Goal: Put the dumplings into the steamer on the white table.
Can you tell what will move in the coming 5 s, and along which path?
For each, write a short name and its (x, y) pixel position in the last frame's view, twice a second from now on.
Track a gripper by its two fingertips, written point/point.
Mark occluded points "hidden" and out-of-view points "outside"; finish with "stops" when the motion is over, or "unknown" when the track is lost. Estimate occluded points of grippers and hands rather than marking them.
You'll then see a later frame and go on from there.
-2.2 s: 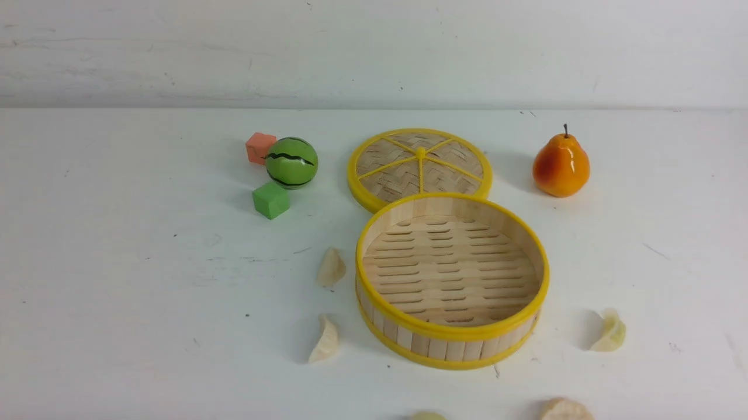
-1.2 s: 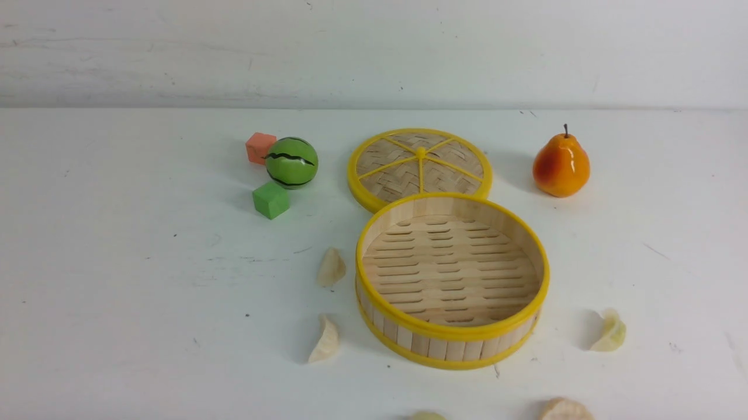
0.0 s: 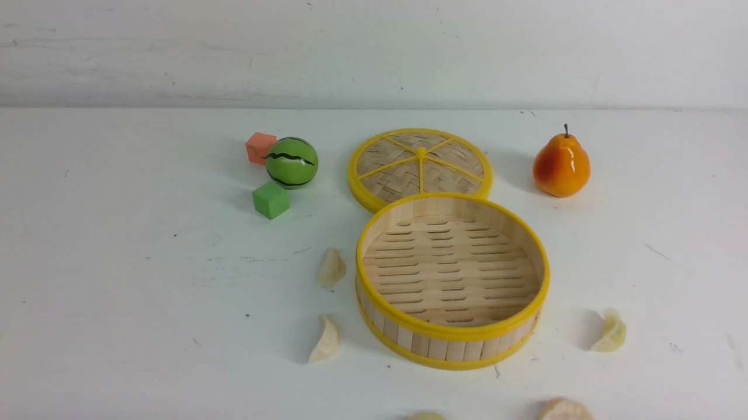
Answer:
white dumpling: (332, 268) (332, 268) (332, 268) (332, 268) (332, 268) (327, 268) (320, 267) (334, 261) (434, 239) (471, 255) (459, 260)
robot's left gripper: outside outside/(54, 407) outside outside (172, 244)/(194, 244) (264, 233)/(315, 240) (299, 263)/(341, 267) (302, 269)/(321, 272) (412, 201)/(437, 205) (463, 240)/(485, 240) (430, 247)/(481, 252)
robot's right gripper: outside outside outside (746, 270)/(746, 270) (705, 400)/(706, 399) (695, 408)/(697, 406) (694, 411)/(697, 408) (694, 411)/(697, 407) (702, 400)/(706, 395) outside outside

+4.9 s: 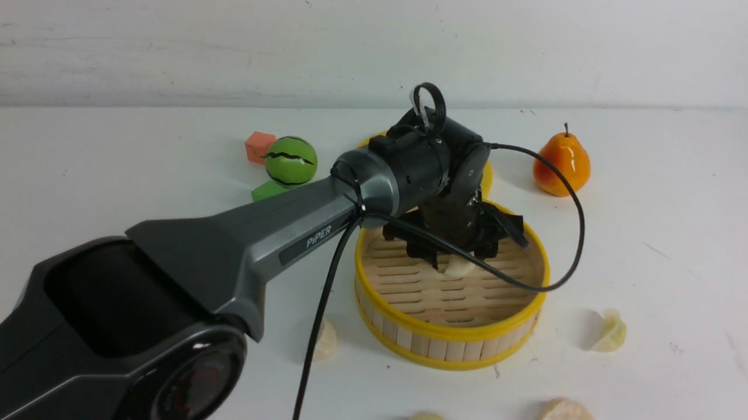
white dumpling: (325, 341) (325, 341) (325, 341) (325, 341) (324, 341) (316, 341) (346, 289) (406, 221) (423, 242) stops
robot's left gripper: (443, 254)/(483, 254) (382, 89)/(449, 100) (191, 201)/(257, 219) (171, 333)/(227, 342) (273, 340)/(320, 344) (299, 334)/(342, 341) (309, 322)/(328, 325) (418, 200)/(437, 202) (420, 250)/(442, 253) (419, 202)/(470, 209) (368, 201)/(430, 209)

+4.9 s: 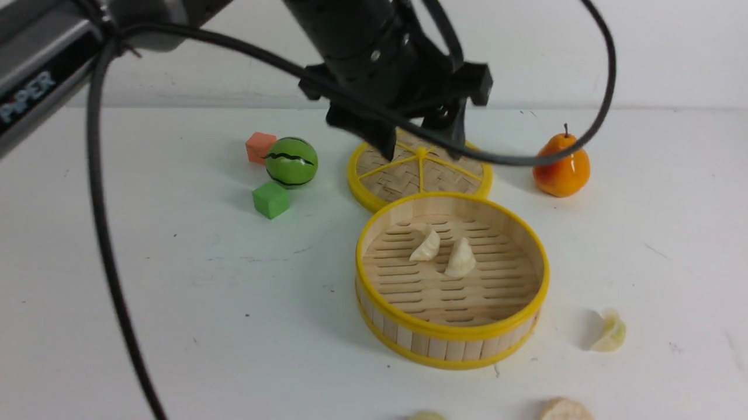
pale green dumpling: (428, 418) (428, 418) hidden hidden (411, 245) (408, 255) (404, 266) (402, 272) stops
robot's left gripper: (393, 146)/(455, 151) (369, 401)/(433, 414) outside outside (401, 238)/(427, 241) (391, 266)/(413, 270) (371, 234)/(417, 245) (316, 164)/(318, 165) (145, 404)/(145, 404) outside outside
robot's right gripper: outside outside outside outside outside outside outside (736, 379)/(736, 379) (616, 357)/(616, 357) (592, 389)/(592, 379) outside/(554, 387)

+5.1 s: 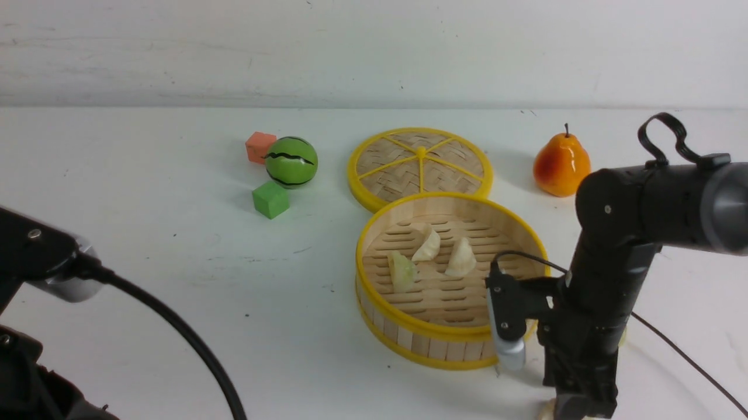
cream pleated dumpling: (567, 412) (575, 412) (520, 369) (462, 323) (434, 303) stops
pale green dumpling: (610, 333) hidden hidden (610, 333) (610, 333) (610, 333) (610, 333) (613, 330) (554, 263) (494, 259) (484, 305)
robot's left gripper: outside (89, 419)/(89, 419) (99, 404)/(100, 404) (98, 404)/(100, 405) (95, 408)/(96, 409) (99, 409)/(102, 411) (96, 412)/(100, 414) (95, 412)/(100, 415) (94, 413)/(101, 417) (86, 419)/outside outside
robot's right gripper: outside/(554, 389) outside/(573, 404) (497, 268)/(510, 256) (440, 300)/(452, 287) (453, 305)/(489, 272) (641, 318)/(700, 308) (592, 304)/(646, 313) (595, 339)/(622, 343) (565, 217)/(585, 215) (471, 272)/(488, 265) (465, 304)/(499, 290)

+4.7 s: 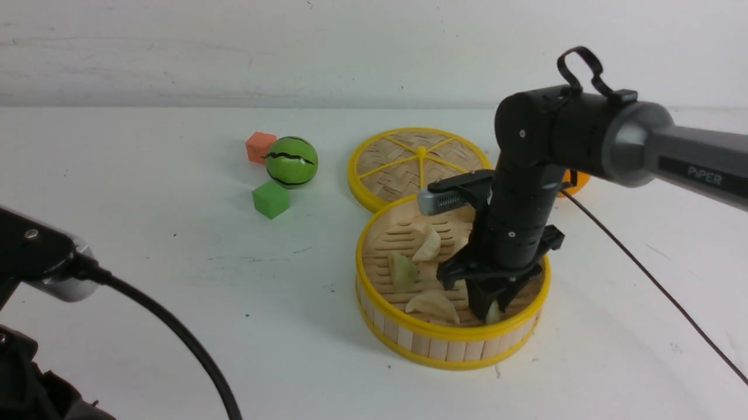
robot's right gripper: (476, 312)/(494, 305) (471, 242)/(510, 227) (563, 150)/(590, 138) (637, 151)/(652, 136) (729, 116)/(746, 95) outside outside outside outside stops

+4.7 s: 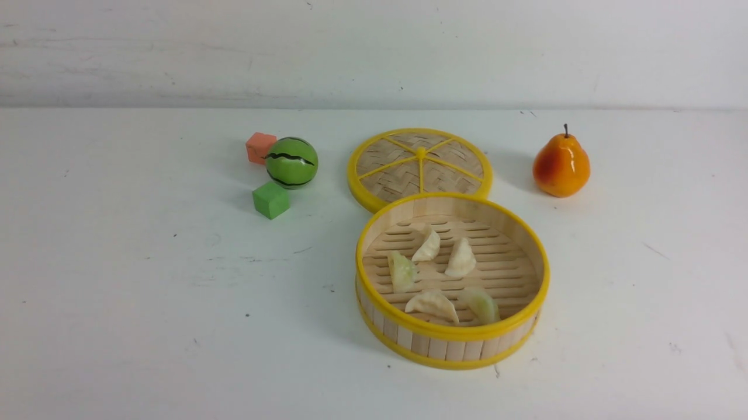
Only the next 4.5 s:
robot's left gripper: outside (25, 418)/outside outside outside outside stops

